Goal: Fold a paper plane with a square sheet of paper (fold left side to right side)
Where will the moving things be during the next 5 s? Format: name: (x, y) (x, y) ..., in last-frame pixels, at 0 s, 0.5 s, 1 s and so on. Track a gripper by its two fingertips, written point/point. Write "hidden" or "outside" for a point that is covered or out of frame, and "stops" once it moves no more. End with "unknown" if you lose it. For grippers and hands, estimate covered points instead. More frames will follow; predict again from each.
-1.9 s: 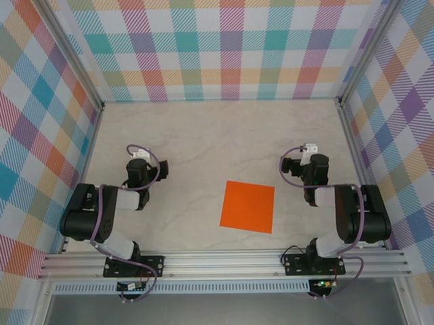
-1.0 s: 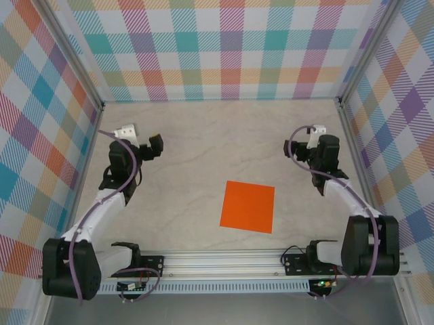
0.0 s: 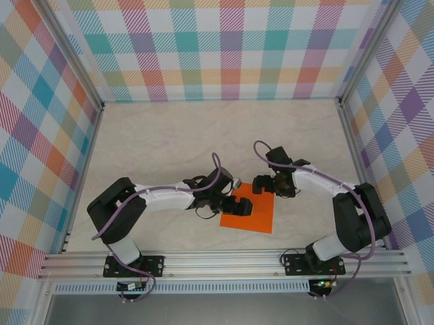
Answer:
orange square paper sheet: (248, 207) (247, 206) (246, 206) (248, 202) (251, 182) (246, 168) (243, 161) (239, 158) (226, 174) (222, 175) (222, 175)
robot's left gripper: (232, 211)/(250, 212) (233, 215)/(252, 217) (233, 215)/(252, 217) (226, 205)/(246, 207) (201, 178)/(215, 174) (212, 156)/(218, 162) (225, 163)/(227, 169) (224, 160)/(224, 160) (209, 178)/(209, 178) (205, 176)/(205, 176) (204, 176)/(210, 175)
robot's right gripper: (258, 190)/(280, 192) (254, 198)/(277, 198) (243, 206)/(264, 204) (250, 204)/(258, 204) (252, 183)/(256, 184) (251, 167)/(252, 164) (250, 168)/(251, 166) (250, 164)/(265, 161) (246, 169)/(261, 173) (236, 168)/(240, 170) (237, 169)/(241, 171)

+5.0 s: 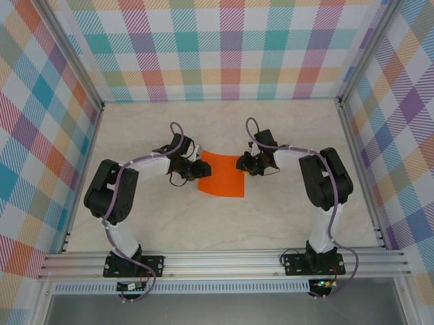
orange square paper sheet: (222, 175) (225, 174) (229, 174) stops
robot's left gripper: (204, 176)/(210, 174) (210, 170)/(222, 167) (217, 169)/(229, 165) (222, 172)/(231, 169) (224, 171)/(230, 169) (214, 168)/(225, 166) (215, 177)/(228, 174) (219, 177)/(229, 174) stops
robot's right gripper: (237, 169)/(241, 171) (236, 169)/(240, 171) (235, 168)/(239, 170) (239, 156)/(246, 161) (228, 158)/(234, 163) (235, 164)/(235, 164) (239, 168)/(240, 169) (239, 168)/(243, 170) (252, 173)/(261, 177) (255, 179)/(263, 182) (255, 179)/(263, 182)

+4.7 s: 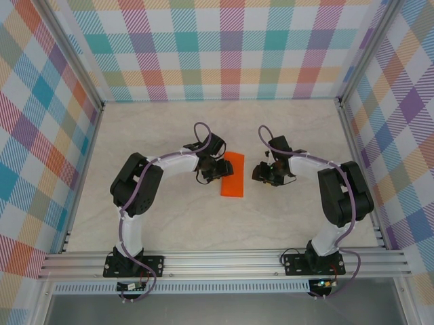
robot's left gripper: (219, 178)/(230, 174) (219, 178)/(230, 174) (219, 178)/(230, 174) (219, 178)/(230, 174) (219, 178)/(230, 175) (218, 177)/(230, 174) (219, 167)/(229, 165) (232, 173)/(236, 172) (223, 176)/(226, 175) (216, 176)/(218, 175) (228, 168)/(230, 167)
robot's right gripper: (255, 179)/(263, 182) (254, 179)/(263, 182) (252, 179)/(259, 181) (242, 174)/(243, 174) stops

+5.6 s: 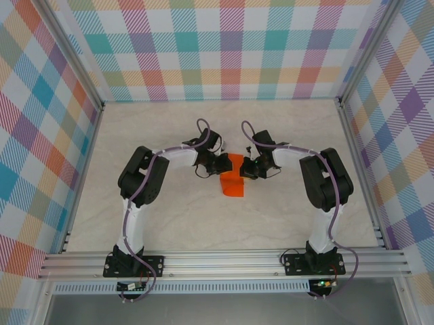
robot's left gripper: (229, 170)/(230, 170) (218, 169)/(219, 168) (220, 161)/(221, 160) (226, 162)/(227, 162) (226, 160)/(227, 159) (225, 147)/(226, 146) (214, 145)/(215, 145) (228, 168)/(230, 168) stops
robot's right gripper: (241, 177)/(241, 177) (240, 177)/(241, 177) (240, 177)/(241, 177) (240, 177)/(241, 177) (240, 177)/(241, 178) (240, 178)/(240, 178) (240, 177)/(240, 178) (240, 177)/(240, 177) (241, 178)/(241, 178) (235, 156)/(235, 156) (235, 162)/(235, 162)

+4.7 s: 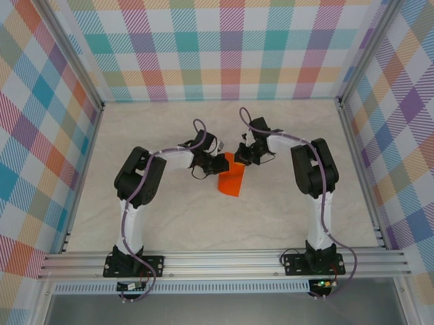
robot's left gripper: (228, 171)/(229, 170) (228, 174)/(229, 173) (225, 185)/(226, 185) (221, 194)/(222, 194) (217, 190)/(220, 191) (222, 168)/(224, 167) (227, 165)/(229, 164) (226, 165)/(228, 164) stops
robot's right gripper: (234, 163)/(234, 163) (235, 162)/(235, 162) (235, 162)/(235, 162) (235, 162)/(235, 162) (233, 161)/(237, 162) (243, 164)/(257, 167) (242, 176)/(261, 184) (238, 172)/(254, 181) (235, 173)/(247, 181) (234, 174)/(245, 181) (233, 171)/(242, 177)

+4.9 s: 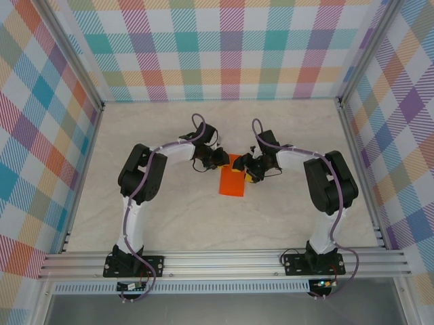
robot's left gripper: (225, 165)/(228, 164) (216, 161)/(226, 161) (227, 186)/(242, 196) (234, 181)/(249, 195) (233, 185)/(240, 191) (237, 186)/(237, 186) (235, 191)/(235, 191) (231, 184)/(231, 184) (228, 182)/(228, 182) (224, 180)/(224, 180) (222, 179)/(222, 179)
robot's right gripper: (233, 171)/(242, 178) (232, 166)/(239, 171) (231, 162)/(237, 167) (231, 163)/(238, 168) (231, 164)/(238, 169) (232, 164)/(238, 169) (247, 146)/(257, 154) (251, 181)/(253, 182) (241, 191)/(242, 192) stops

